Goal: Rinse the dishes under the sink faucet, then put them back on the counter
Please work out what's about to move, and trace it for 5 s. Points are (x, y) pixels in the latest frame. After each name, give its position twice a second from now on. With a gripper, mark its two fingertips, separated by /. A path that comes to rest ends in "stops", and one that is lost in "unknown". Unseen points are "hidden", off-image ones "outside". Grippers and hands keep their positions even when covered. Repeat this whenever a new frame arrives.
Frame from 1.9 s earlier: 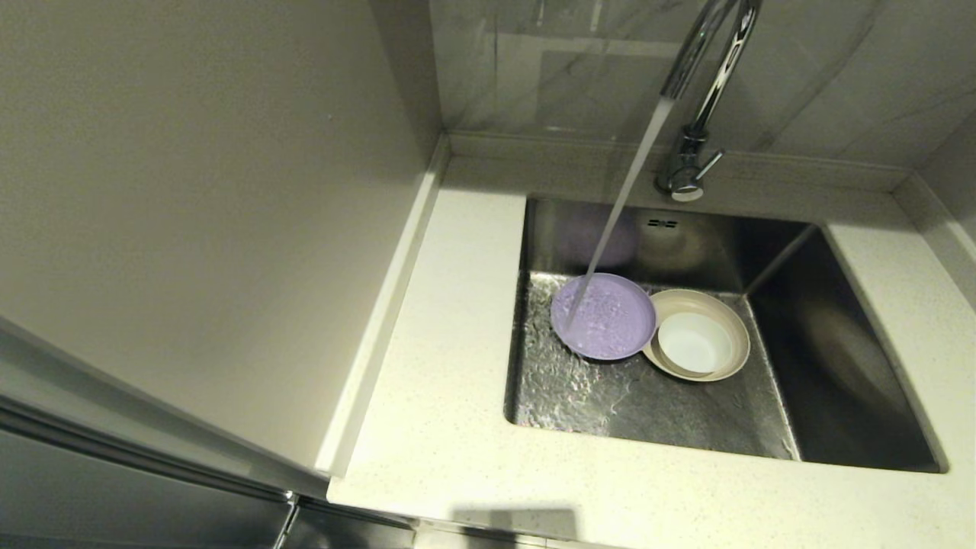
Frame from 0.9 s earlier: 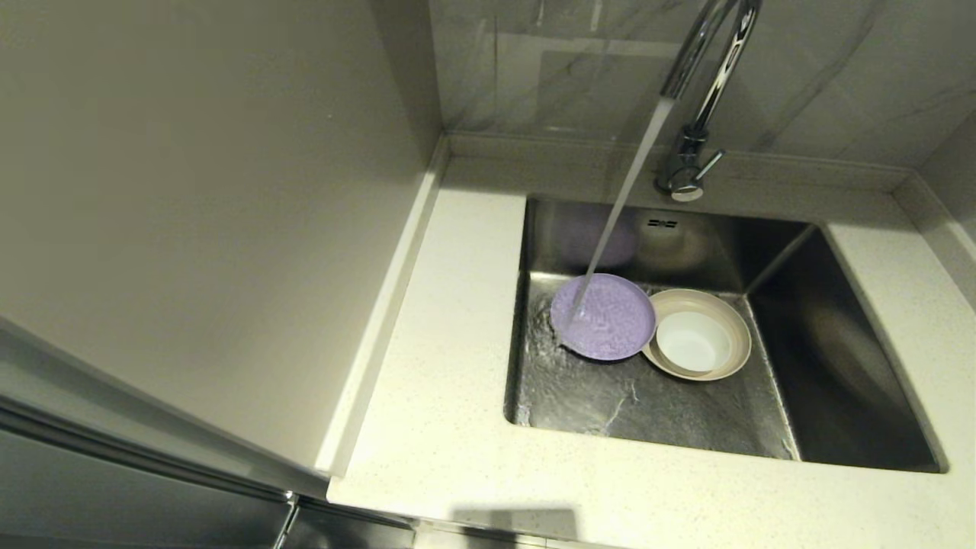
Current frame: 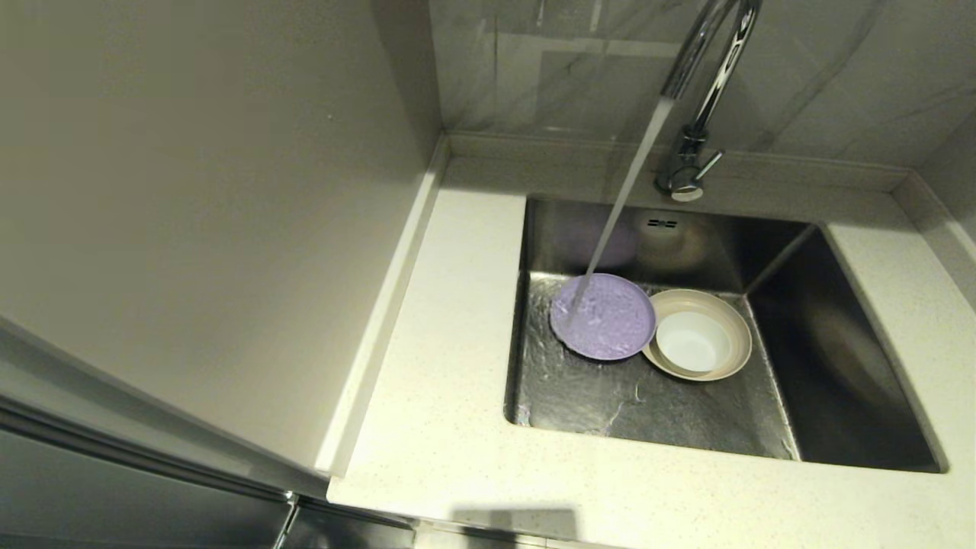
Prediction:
robot's right gripper: outside outside outside (914, 234)/(915, 235) (773, 145)/(774, 146) (733, 157)/(735, 158) (714, 162)/(715, 162) (716, 160)/(717, 160) (717, 160)/(718, 161) (715, 153)/(717, 154) (710, 157)/(711, 157)

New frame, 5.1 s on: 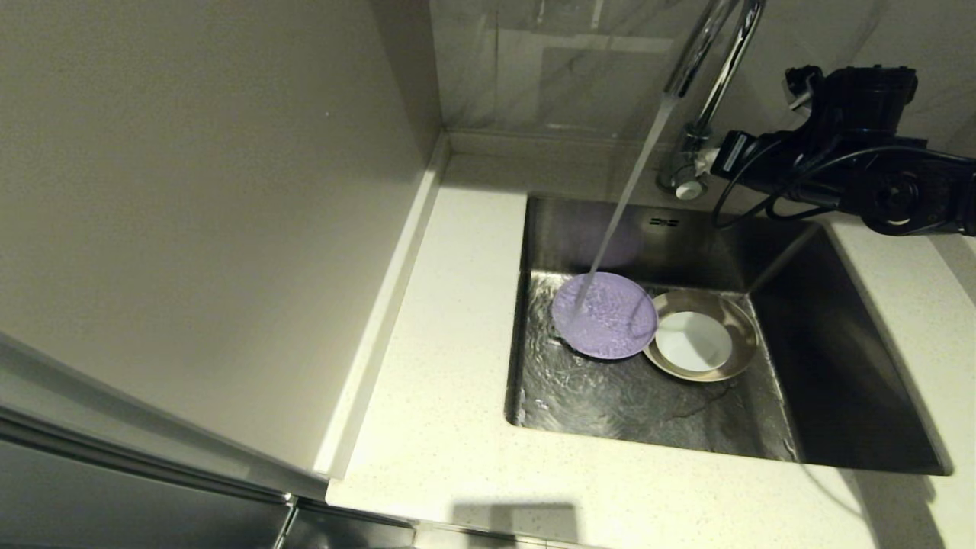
robot's right gripper: (708, 154)/(709, 154) (697, 134)/(698, 135) (711, 129)/(712, 130) (722, 136)/(723, 137) (720, 118)/(721, 119) (714, 125)/(715, 126) (714, 125)/(715, 125) (704, 128)/(704, 128) (695, 128)/(696, 128) (719, 95)/(720, 96) (741, 90)/(742, 91)

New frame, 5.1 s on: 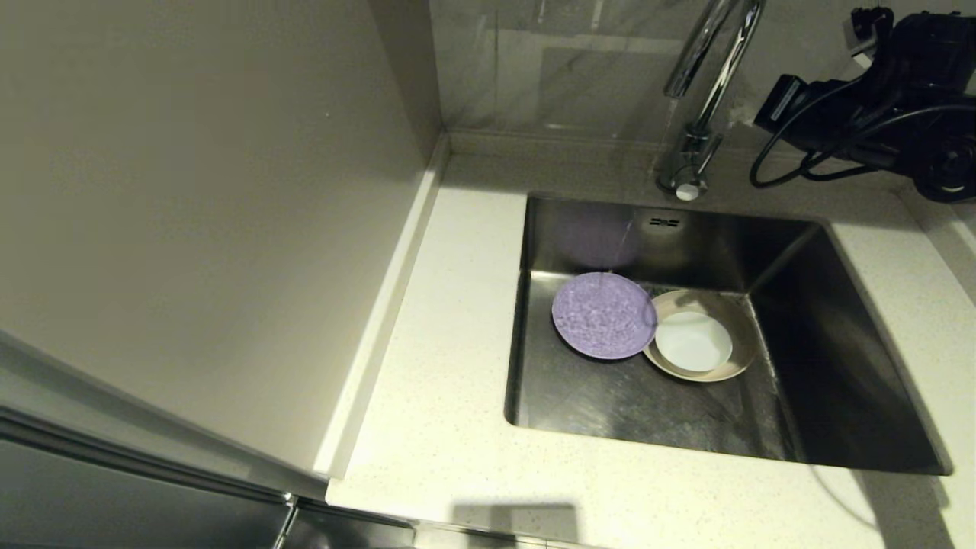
robot's right gripper: (738, 104)/(739, 105) (729, 126)/(730, 127) (731, 127)/(732, 128) (737, 155)/(738, 156) (716, 152)/(717, 153) (705, 142)/(706, 143) (697, 144)/(698, 145) (715, 162)/(716, 162) (774, 285)/(776, 285) (800, 318)/(804, 316) (758, 353)/(788, 326)

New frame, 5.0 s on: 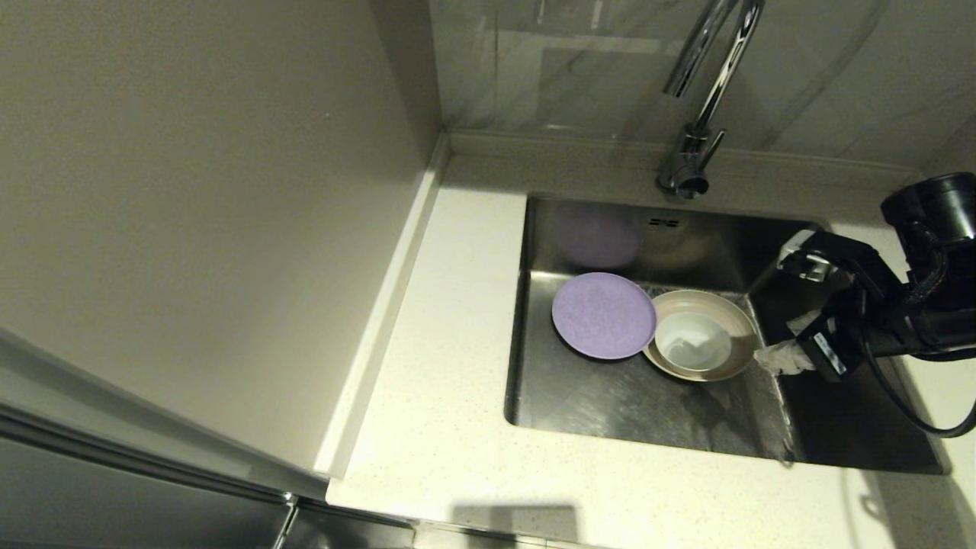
small white bowl: (692, 343) (692, 343) (692, 343) (692, 343) (693, 343) (694, 341) (696, 339) (709, 322) (733, 289) (714, 274) (668, 284)
robot's right gripper: (758, 353)/(788, 326) (721, 366)/(754, 323) (680, 376)/(716, 331) (661, 380)/(700, 339) (649, 368)/(690, 332) (652, 364)/(691, 331) (666, 348)/(675, 341) (683, 324)/(684, 323) (715, 288)/(717, 287) (710, 242)/(712, 242) (658, 222)/(659, 223)

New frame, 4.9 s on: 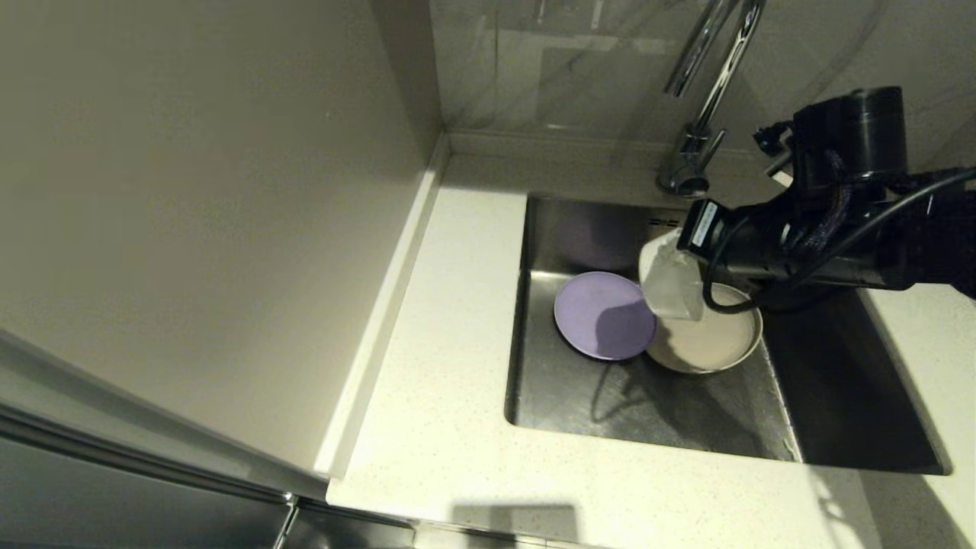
small white bowl: (677, 274) (641, 310) (605, 346) (572, 380) (569, 378) stops
beige plate: (703, 326) (703, 326) (703, 325) (703, 325) (703, 325) (703, 325) (704, 326) (706, 329) (708, 333) (725, 311) (750, 272)
robot's right gripper: (671, 241)/(673, 241) (628, 176)/(628, 178) (628, 273)/(629, 275) (761, 336)/(764, 336) (751, 317)/(805, 306) (741, 310)/(803, 313) (736, 310)/(796, 319) (738, 329)/(797, 340) (760, 336)/(770, 338) (774, 329)/(776, 329) (811, 283)/(812, 283)

